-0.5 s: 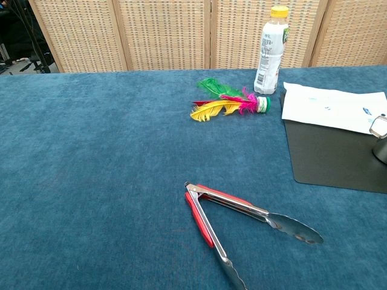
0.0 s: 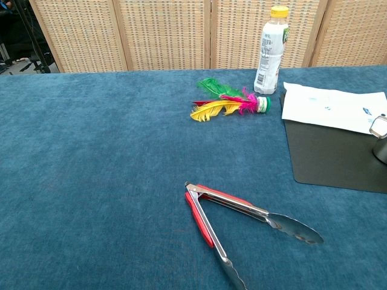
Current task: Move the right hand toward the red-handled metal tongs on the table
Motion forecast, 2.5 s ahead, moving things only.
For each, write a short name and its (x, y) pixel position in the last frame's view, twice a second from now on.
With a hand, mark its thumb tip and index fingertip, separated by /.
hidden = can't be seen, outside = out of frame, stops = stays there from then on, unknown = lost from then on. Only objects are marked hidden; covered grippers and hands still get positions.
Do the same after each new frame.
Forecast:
right robot hand: outside outside outside (386, 175)/(363, 125) (353, 200)/(311, 153) (345, 199)/(310, 158)

